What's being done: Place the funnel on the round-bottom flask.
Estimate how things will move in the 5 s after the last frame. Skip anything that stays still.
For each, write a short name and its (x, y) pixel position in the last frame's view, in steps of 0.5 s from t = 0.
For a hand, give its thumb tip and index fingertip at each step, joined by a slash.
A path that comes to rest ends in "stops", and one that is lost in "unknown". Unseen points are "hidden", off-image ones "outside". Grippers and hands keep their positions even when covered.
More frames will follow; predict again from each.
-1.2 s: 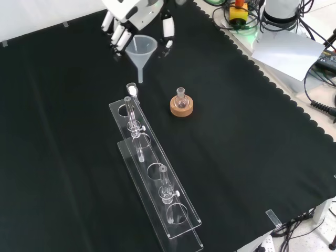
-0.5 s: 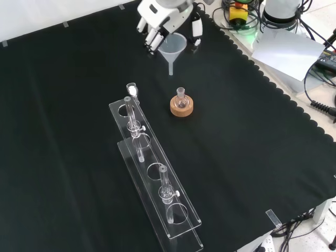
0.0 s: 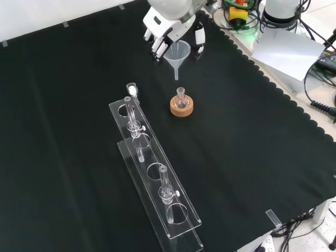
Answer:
translucent plastic funnel: (176, 55) (179, 59) (181, 63) (182, 65) (181, 67) (180, 69) (178, 71) (178, 73) (179, 74) stops
white five-fingered robot hand: (196, 58)/(159, 63) (198, 61)/(161, 67) (200, 65)/(164, 71) (199, 68)/(165, 74) (199, 70)/(164, 75) (197, 72)/(163, 77) (196, 74)/(161, 79) (196, 75)/(161, 80) (197, 77)/(163, 82) stops

